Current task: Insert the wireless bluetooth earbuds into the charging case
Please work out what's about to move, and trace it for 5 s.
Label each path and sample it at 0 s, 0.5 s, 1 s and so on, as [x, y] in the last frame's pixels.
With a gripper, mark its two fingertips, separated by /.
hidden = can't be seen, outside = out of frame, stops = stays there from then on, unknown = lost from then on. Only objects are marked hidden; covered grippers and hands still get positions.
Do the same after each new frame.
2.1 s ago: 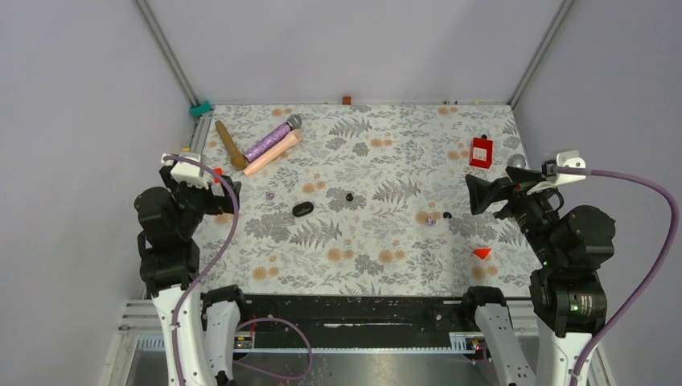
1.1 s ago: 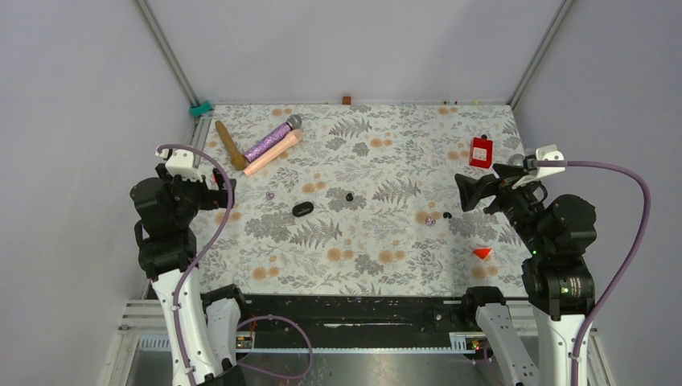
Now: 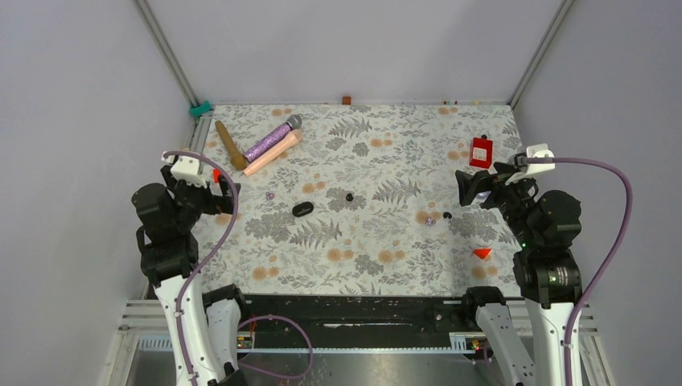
robot's left gripper: [204, 177]/[239, 183] [229, 183]/[258, 194] [273, 192]/[292, 215] [290, 189]/[306, 210] [297, 194]/[310, 213] [301, 204]/[305, 212] [325, 206]/[328, 218] [350, 221]/[349, 235] [352, 219]/[352, 233] stops
robot's right gripper: [457, 169]/[493, 162] [456, 169]/[492, 161] [456, 168]/[492, 160] [457, 168]/[493, 160] [457, 168]/[492, 160] [455, 168]/[489, 160] [424, 164]/[446, 159] [382, 185]/[393, 185] [366, 206]/[375, 203] [356, 219]/[363, 215] [354, 222]/[357, 220]

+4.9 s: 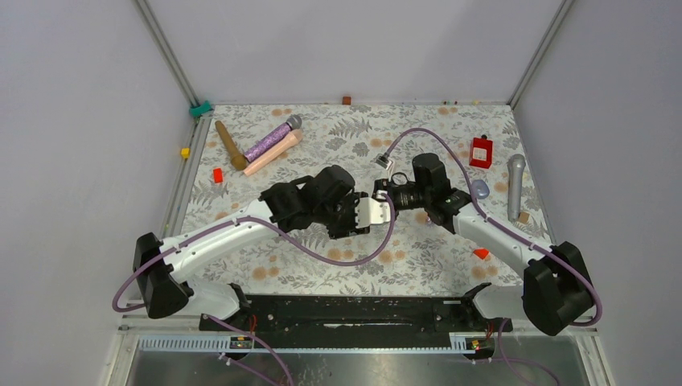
black charging case: hidden hidden [370, 212] [382, 185] [382, 172] [368, 170] [365, 172] [362, 174] [360, 175] stops
robot's left gripper: [356, 218]/[357, 232] [355, 206]/[357, 242] [313, 166]/[328, 202] [356, 178]/[354, 210] [364, 187]/[356, 209] [364, 185]/[360, 203] [364, 184]/[361, 199] [364, 184]/[363, 196] [364, 184]/[364, 191] stops
robot's right gripper: [354, 223]/[357, 220] [357, 224]/[359, 223] [373, 212]/[375, 207] [390, 182]/[393, 175] [388, 174]/[390, 169] [375, 166]/[376, 163] [372, 173]/[373, 169] [368, 175]/[370, 171] [364, 177]/[366, 173] stops

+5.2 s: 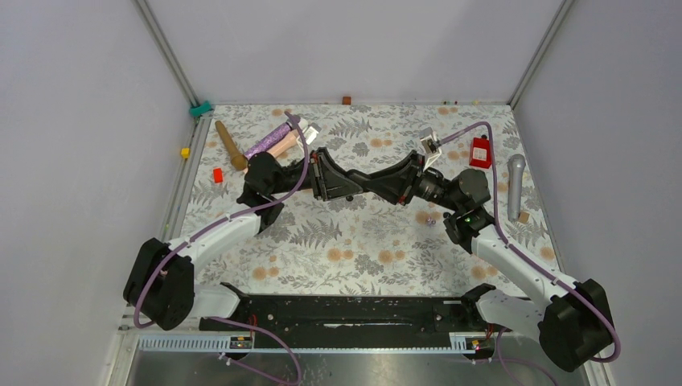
black charging case: [358, 179] [360, 184] [359, 192] [357, 199] [357, 199] [356, 199] [355, 198] [344, 187] [332, 179] [318, 184] [305, 189]
robot's left gripper: [364, 184]/[364, 188] [364, 187]/[364, 191] [360, 198]/[360, 203] [359, 201]/[358, 207] [357, 205]/[357, 211] [358, 205]/[357, 211] [357, 204]/[357, 210] [355, 204]/[354, 210] [328, 180]/[329, 186] [305, 190]/[307, 197] [306, 192]/[307, 199]
robot's right gripper: [364, 182]/[365, 177] [362, 190]/[365, 176] [366, 196]/[370, 177] [363, 200]/[367, 182] [357, 210]/[359, 194] [360, 203]/[365, 186] [363, 193]/[370, 177] [369, 178]/[387, 153] [379, 169]/[402, 151] [419, 177]/[443, 164] [449, 196]/[468, 187]

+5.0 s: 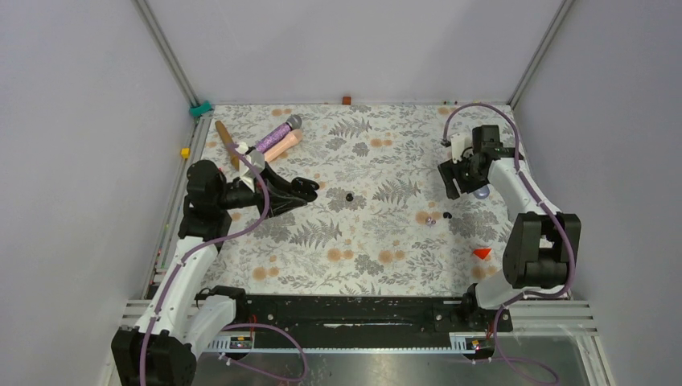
black earbud: [350, 196] [350, 196] [350, 196] [350, 196] [350, 196] [350, 196] [350, 196] [350, 196] [350, 196] [357, 210] [360, 218]
robot's right gripper: [449, 196]/[467, 187] [454, 202]/[467, 195] [452, 210]/[461, 205] [451, 210]/[457, 206] [451, 210]/[457, 206] [412, 188]/[420, 180] [351, 173]/[359, 167] [348, 185]/[354, 181] [348, 193]/[353, 190] [353, 213]/[357, 211] [363, 221]/[366, 219]

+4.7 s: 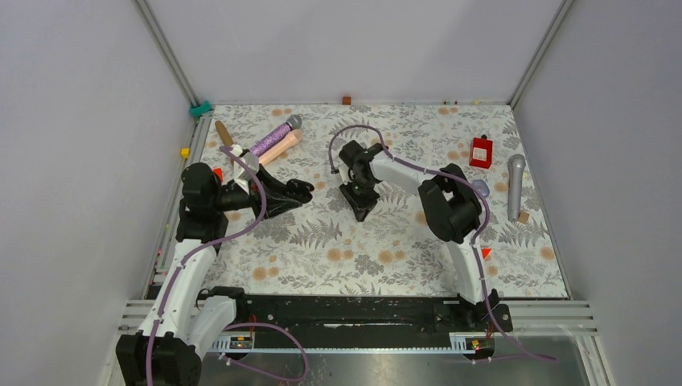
black earbud: [360, 218] [360, 219] [360, 220] [360, 220] [360, 220] [352, 227] [338, 243] [332, 250] stops
robot's right gripper: [359, 220]/[362, 218] [360, 216]/[364, 215] [358, 219]/[368, 214] [366, 210]/[369, 208] [366, 215]/[369, 214] [355, 223]/[358, 221] [336, 242]/[339, 240] [334, 240]/[337, 237] [324, 251]/[328, 246] stops

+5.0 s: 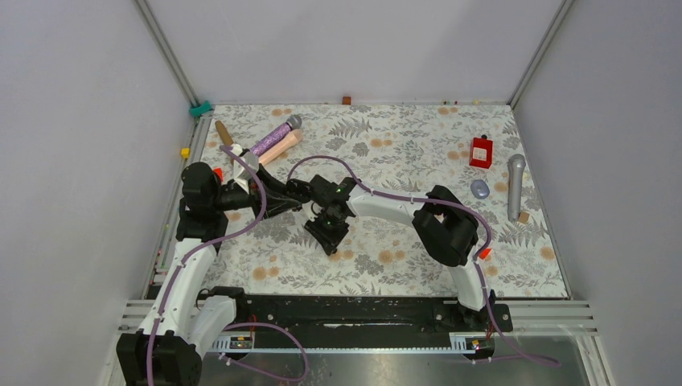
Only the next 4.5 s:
black charging case: [299, 191] [299, 191] [299, 191] [299, 191] [299, 194] [298, 197] [294, 196] [290, 202] [287, 216] [285, 216]
robot's left gripper: [301, 194]/[302, 201] [301, 194]/[302, 201] [300, 193]/[302, 201] [300, 193]/[302, 201] [301, 196]/[301, 203] [300, 196]/[301, 203] [297, 192]/[298, 200] [295, 198]/[295, 206] [292, 220]/[292, 227] [294, 217]/[293, 224]
robot's right gripper: [328, 254]/[333, 248] [330, 253]/[334, 247] [333, 250]/[337, 244] [335, 247]/[339, 242] [328, 255]/[331, 248] [327, 258]/[331, 251] [332, 250]/[336, 241] [337, 203]/[349, 187] [309, 208]/[315, 196] [293, 224]/[301, 207]

